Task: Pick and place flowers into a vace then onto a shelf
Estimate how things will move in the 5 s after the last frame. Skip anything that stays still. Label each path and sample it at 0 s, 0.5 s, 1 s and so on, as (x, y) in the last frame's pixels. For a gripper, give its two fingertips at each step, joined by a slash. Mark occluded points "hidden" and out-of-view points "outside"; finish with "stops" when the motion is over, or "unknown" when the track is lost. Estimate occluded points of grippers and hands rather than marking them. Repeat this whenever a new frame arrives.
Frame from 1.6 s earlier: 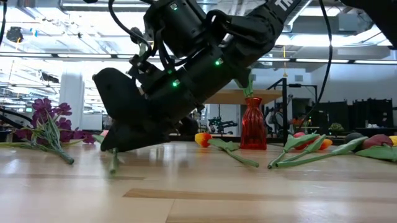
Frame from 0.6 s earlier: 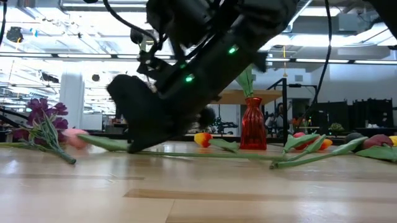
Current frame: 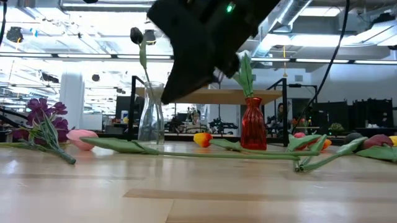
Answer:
pink tulip: (154, 149) (154, 149) (154, 149) (156, 149) (157, 142) (178, 100) (234, 22) hidden hidden (281, 11) (271, 11)
robot's right gripper: (166, 100)/(166, 100) (155, 99)/(159, 100) (143, 120)/(156, 120) (134, 161)/(147, 158) (143, 158)/(144, 158) (136, 96)/(136, 96) outside outside outside outside outside

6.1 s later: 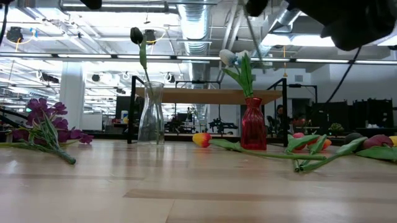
pink tulip: (244, 9) (258, 9) (271, 9) (248, 10) (199, 13) (183, 15) (174, 17) (167, 22) (163, 30) (158, 37) (156, 43)
robot's right gripper: outside outside outside outside outside outside outside outside (127, 1)/(129, 7) (125, 1)/(127, 6) (129, 7)/(131, 12)

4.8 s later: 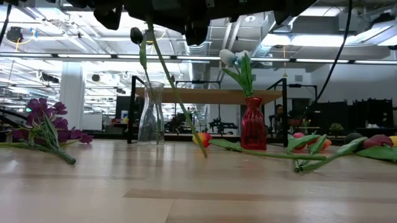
pink tulip: (156, 42) (156, 44) (165, 37) (176, 27) (186, 17) (241, 9) (267, 12) (265, 15) (262, 26) (263, 40) (268, 54)
robot's right gripper: (128, 5)/(130, 10) (129, 9)/(131, 13) (130, 12)/(130, 12) (135, 21)/(135, 21) outside outside outside (258, 7)/(258, 7) (251, 26)/(251, 26) (248, 39)/(252, 43) (248, 58)/(255, 65)

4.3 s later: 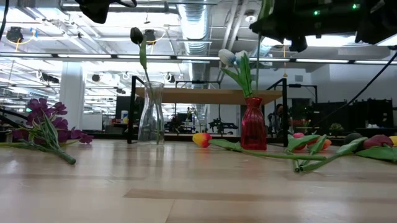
pink tulip: (261, 32) (267, 53) (269, 57) (272, 61) stops
robot's left gripper: outside outside outside outside outside outside outside outside (72, 90)/(54, 88) (62, 136)/(43, 143) (65, 123)/(47, 131)
robot's right gripper: (250, 28)/(252, 30) (247, 50)/(254, 57) (249, 63)/(257, 69) (262, 56)/(268, 62) (291, 58)/(291, 68) (296, 46)/(290, 62) (294, 61)/(283, 78) (277, 39)/(268, 56) (280, 36)/(269, 53) (280, 34)/(270, 54) (285, 31)/(273, 54)

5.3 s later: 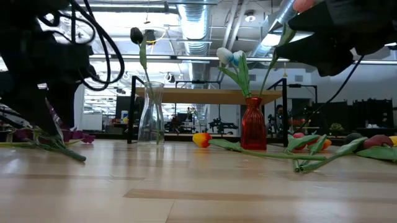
purple flower bunch: (46, 133) (37, 135) (32, 135) (45, 130) (68, 110) (57, 70) (84, 35) (120, 14) (131, 10) (143, 14) (181, 12)
robot's left gripper: (71, 127)/(56, 133) (64, 149)/(47, 157) (55, 150)/(53, 151) (79, 136)/(77, 136) (117, 86)/(116, 86) outside outside outside outside outside outside
robot's right gripper: (289, 27)/(276, 52) (289, 29)/(276, 53) (289, 28)/(276, 53) (289, 28)/(276, 53) (288, 28)/(276, 53) (289, 28)/(276, 53) (288, 26)/(276, 52) (287, 25)/(276, 54) (272, 22)/(268, 55) outside/(244, 19) outside/(205, 8)

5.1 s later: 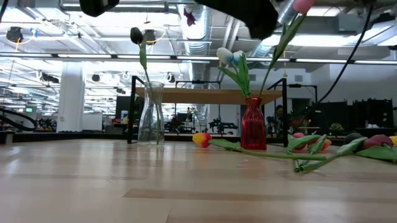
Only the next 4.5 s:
purple flower bunch: (189, 11) (205, 9) (205, 20) (200, 15) (194, 10) (145, 7) (107, 8) hidden hidden (119, 10)

